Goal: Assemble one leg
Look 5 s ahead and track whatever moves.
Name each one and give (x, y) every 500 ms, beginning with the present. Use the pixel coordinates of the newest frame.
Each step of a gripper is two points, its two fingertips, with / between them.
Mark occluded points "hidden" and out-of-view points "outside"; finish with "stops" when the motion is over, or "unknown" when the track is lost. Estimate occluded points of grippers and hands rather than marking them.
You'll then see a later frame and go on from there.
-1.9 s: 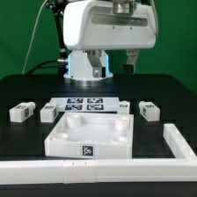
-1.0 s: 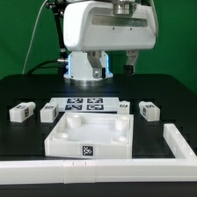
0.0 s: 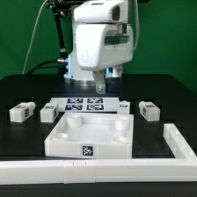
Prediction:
white square tabletop: (92, 136) (92, 136) (92, 136) (92, 136) (91, 137) (90, 139) (95, 141) (106, 144) (121, 147) (129, 147) (134, 147)
gripper: (103, 91)/(115, 86) (107, 105)/(108, 97) (106, 106)/(108, 97) (102, 127)/(105, 115) (100, 123)/(103, 114) (101, 120)/(102, 119) (101, 120)/(102, 119) (111, 125)/(111, 123) (115, 126)/(114, 125) (130, 126)/(130, 125) (130, 127)/(129, 124)

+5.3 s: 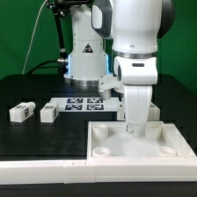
gripper: (131, 131)/(128, 120) (131, 133)/(127, 119) (131, 111)/(130, 101) (128, 110)/(133, 100) (123, 109)/(141, 102) (136, 107)/(163, 104) (136, 106)/(162, 104) (141, 104)/(166, 102) (136, 107)/(160, 104) (137, 111)/(161, 108) (141, 112)/(156, 110)

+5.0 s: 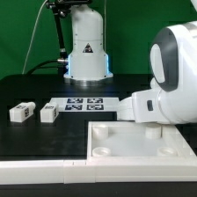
white table leg with tags: hidden hidden hidden (152, 92) (156, 92) (161, 92) (168, 92) (176, 99) (176, 106) (173, 113) (172, 118)
gripper: (141, 112)/(156, 110) (143, 112)/(154, 110) (143, 92)/(154, 92) (148, 97)/(160, 96) (150, 91)/(162, 90) (155, 89)/(167, 88) (161, 88)/(175, 86) (168, 95)/(182, 92) (170, 100)/(185, 97) (165, 107)/(179, 105) (163, 110)/(178, 108)

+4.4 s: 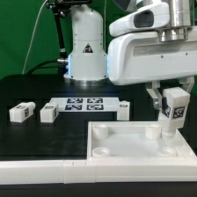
white table leg with tags: (174, 112) (172, 117) (171, 122) (170, 127) (170, 131) (169, 133) (166, 133) stops
gripper: (164, 107)/(179, 104) (163, 110)/(178, 107) (160, 116)/(175, 114) (160, 122)/(174, 120) (161, 129)/(175, 126) (158, 129)/(178, 126) (152, 130)/(183, 125) (152, 123)/(184, 118) (154, 122)/(186, 116) (152, 120)/(179, 115) (158, 119)/(173, 117)

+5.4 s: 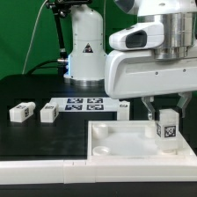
gripper: (158, 119)/(174, 117) (159, 118)/(176, 119) (163, 117)/(176, 120) (153, 117)/(185, 121) (149, 123)/(187, 122) (153, 125)/(180, 120) (159, 124)/(175, 122) (159, 122)/(175, 124) (159, 122)/(178, 125) (152, 121)/(191, 122) (149, 125)/(185, 120)

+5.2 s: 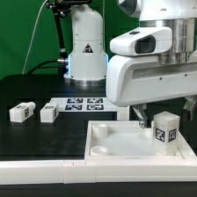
white square tabletop: (132, 147) (132, 147) (133, 147) (134, 146) (128, 144) (128, 144) (128, 144) (128, 144) (129, 144) (133, 144) (132, 144)
white table leg with tags: (166, 135) (166, 135) (165, 134) (165, 134) (161, 132) (161, 132) (162, 132) (161, 132) (162, 132) (164, 132) (164, 132)
gripper: (149, 126)/(182, 120) (152, 126)/(174, 121) (157, 124)/(173, 122) (158, 121)/(174, 122) (154, 121)/(180, 123) (149, 123)/(188, 121) (149, 125)/(182, 120) (156, 124)/(173, 121) (156, 124)/(172, 122) (154, 122)/(172, 122) (154, 122)/(171, 122)

